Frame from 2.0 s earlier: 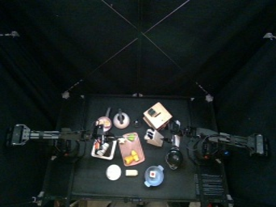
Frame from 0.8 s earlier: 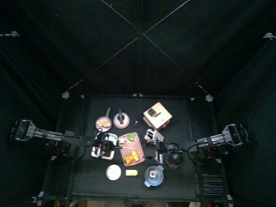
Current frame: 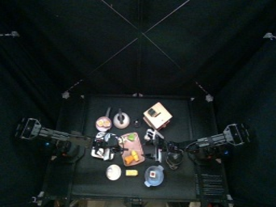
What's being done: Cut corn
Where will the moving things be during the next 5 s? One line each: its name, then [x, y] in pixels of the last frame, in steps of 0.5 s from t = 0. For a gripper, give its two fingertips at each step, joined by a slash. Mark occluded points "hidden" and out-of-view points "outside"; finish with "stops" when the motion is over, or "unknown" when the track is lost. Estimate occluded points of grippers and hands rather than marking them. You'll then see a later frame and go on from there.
toy knife: [131, 150] [131, 147] [132, 150] [132, 153] [131, 155] stops
left gripper: [128, 150]/[128, 148] [128, 148]/[128, 146] [129, 151]/[129, 150] [129, 154]/[129, 152] [128, 156]/[128, 155] stops
right gripper: [144, 143]/[142, 155] [145, 145]/[143, 156] [144, 146]/[143, 157] [143, 145]/[142, 157] [141, 144]/[141, 155] [140, 144]/[140, 155] [139, 144]/[139, 155] [138, 144]/[139, 155] [136, 145]/[137, 155] [135, 146]/[136, 156] [134, 147]/[136, 155]

